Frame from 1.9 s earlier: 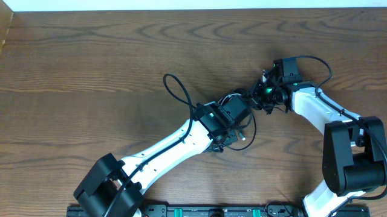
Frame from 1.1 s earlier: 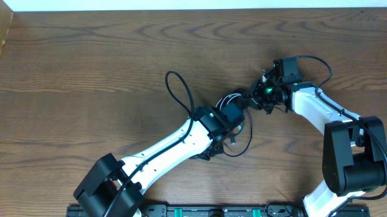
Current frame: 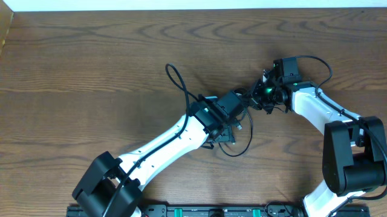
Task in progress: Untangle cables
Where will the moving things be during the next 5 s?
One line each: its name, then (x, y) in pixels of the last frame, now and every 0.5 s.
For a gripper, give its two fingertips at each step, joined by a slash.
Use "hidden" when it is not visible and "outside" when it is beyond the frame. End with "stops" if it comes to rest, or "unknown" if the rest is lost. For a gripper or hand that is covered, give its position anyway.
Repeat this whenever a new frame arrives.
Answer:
black cable: (235, 116) (235, 116) (235, 116) (232, 115) (224, 114) (216, 117) (210, 119) (211, 120) stops
robot's left gripper: (201, 135)/(223, 134) (208, 139)/(229, 140) (206, 143)/(226, 144) (201, 143)/(210, 143) (179, 138)/(182, 138) (153, 140)/(156, 140) (135, 141)/(138, 141) (152, 135)/(155, 135) (163, 134)/(167, 133) (179, 134)/(182, 133) (195, 134)/(200, 134)
robot's right gripper: (241, 99)/(242, 99) (241, 99)/(242, 99) (241, 99)/(242, 99) (241, 99)/(242, 99) (240, 99)/(241, 100) (240, 100)/(240, 100) (241, 99)/(241, 100) (233, 91)/(250, 107) (238, 93)/(255, 111) (257, 87)/(272, 99) (258, 87)/(272, 99)

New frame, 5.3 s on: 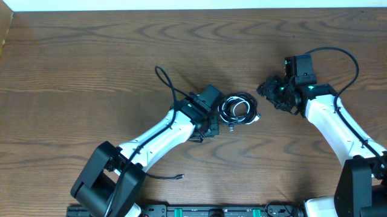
black cable: (215, 121) (215, 121) (215, 121) (215, 121) (215, 121) (215, 121) (214, 119) (213, 115) (211, 113) (208, 112) (206, 110)
robot's left gripper: (205, 130)/(210, 129) (214, 131)/(219, 131) (209, 129)/(214, 128) (188, 142)/(195, 142) (179, 164)/(183, 165) (164, 185)/(170, 185) (172, 179)/(177, 179) (170, 156)/(175, 155) (170, 128)/(175, 126) (176, 135)/(181, 133) (176, 136)/(183, 134)
robot's right gripper: (259, 88)/(270, 97) (247, 90)/(257, 95) (246, 91)/(256, 94) (242, 96)/(255, 99) (242, 96)/(255, 99) (242, 96)/(255, 99) (242, 96)/(256, 99) (242, 96)/(256, 99) (242, 95)/(255, 98) (242, 100)/(252, 102) (241, 106)/(248, 107)

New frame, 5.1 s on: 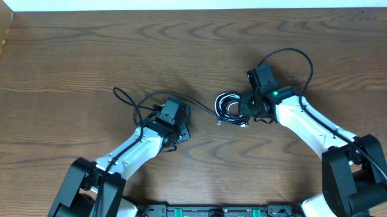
black cable: (206, 110) (206, 110) (204, 110) (204, 111) (204, 111) (203, 113) (206, 116) (209, 119) (210, 119) stops
white cable: (231, 108) (230, 108) (229, 108) (229, 108) (230, 103) (232, 96) (232, 105) (233, 113) (235, 117) (238, 119) (241, 121)
robot's left gripper: (176, 136)/(183, 134) (176, 136)/(183, 134) (176, 136)/(183, 134) (176, 136)/(183, 134) (176, 136)/(183, 134) (176, 136)/(183, 134) (176, 136)/(184, 133) (175, 144)/(194, 139) (179, 123)/(200, 117) (201, 123)/(222, 123) (204, 120)/(217, 121)
robot's right gripper: (242, 107)/(248, 108) (239, 111)/(247, 112) (243, 112)/(244, 112) (244, 114)/(244, 114) (234, 95)/(234, 95) (230, 69)/(230, 69) (234, 68)/(234, 68) (229, 103)/(229, 103) (249, 122)/(249, 122) (265, 126)/(265, 126) (265, 126)/(265, 126)

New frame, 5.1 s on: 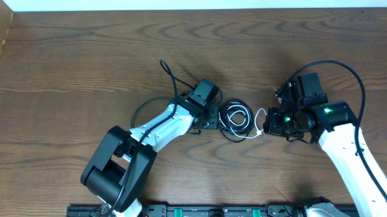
black cable: (213, 119) (214, 120) (214, 120) (214, 120) (212, 119) (196, 117) (189, 117) (189, 117) (189, 116) (192, 112) (194, 108)
white cable: (241, 122) (242, 122) (243, 122) (243, 122) (241, 122) (226, 122) (219, 122) (218, 122) (217, 122) (219, 116) (221, 110)
robot's left gripper: (204, 120)/(217, 121) (204, 119)/(217, 120) (208, 125)/(221, 125) (209, 128)/(222, 127) (212, 124)/(221, 123) (188, 121)/(195, 121) (183, 120)/(190, 119) stops
robot's right gripper: (265, 126)/(265, 126) (264, 125)/(264, 125) (264, 124)/(264, 124) (264, 123)/(264, 123) (264, 123)/(264, 123) (249, 105)/(249, 105) (240, 109)/(249, 110) (212, 114)/(218, 115) (202, 117)/(206, 118) (200, 120)/(200, 120) (212, 100)/(212, 100)

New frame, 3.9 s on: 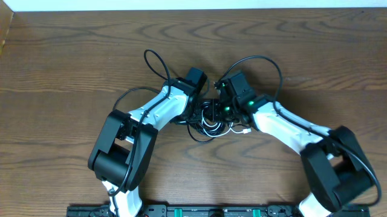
black cable: (189, 117) (191, 113) (193, 109) (196, 105) (203, 108) (210, 111) (208, 117) (202, 121) (196, 124) (193, 125) (180, 129)
white cable: (217, 123) (219, 117) (220, 111) (222, 105) (233, 109) (244, 112) (243, 118) (238, 123) (234, 127) (231, 129) (217, 128)
robot's left gripper: (183, 120)/(190, 119) (181, 119)/(188, 118) (181, 119)/(188, 118) (178, 119)/(185, 118) (172, 121)/(178, 120) (155, 121)/(166, 119) (156, 118)/(178, 115) (173, 114)/(195, 110) (203, 119)/(225, 119) (210, 120)/(221, 120) (187, 126)/(192, 126)
robot's right gripper: (204, 115)/(208, 115) (198, 119)/(198, 119) (211, 103)/(211, 103) (234, 89)/(234, 89) (265, 79)/(265, 79) (274, 93)/(274, 93) (249, 100)/(249, 100) (237, 106)/(237, 106) (234, 110)/(234, 110) (233, 110)/(233, 110) (229, 109)/(229, 109)

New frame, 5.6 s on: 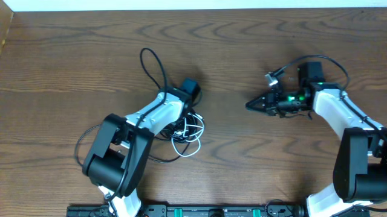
black cable: (161, 134) (160, 134) (168, 133) (169, 133) (169, 133) (169, 133) (171, 133) (174, 133) (174, 132) (158, 134) (155, 134)
white cable: (189, 134) (185, 132) (194, 131) (193, 131) (194, 131) (195, 131) (197, 130) (206, 128) (219, 121) (214, 116) (208, 115)
robot's left gripper: (159, 125)/(164, 126) (158, 124)/(162, 124) (170, 124)/(174, 125) (171, 125)/(176, 125) (172, 125)/(176, 125) (172, 125)/(176, 125) (172, 125)/(176, 125) (173, 125)/(177, 125) (176, 125)/(181, 126) (150, 124)/(155, 123) (149, 124)/(153, 123)
robot's right gripper: (248, 105)/(248, 105) (239, 105)/(244, 108) (210, 117)/(221, 116) (194, 126)/(213, 118) (204, 120)/(221, 114) (208, 121)/(226, 117) (210, 122)/(224, 120) (242, 120)/(256, 120) (296, 107)/(311, 111) (312, 106)/(329, 115) (290, 102)/(312, 112)

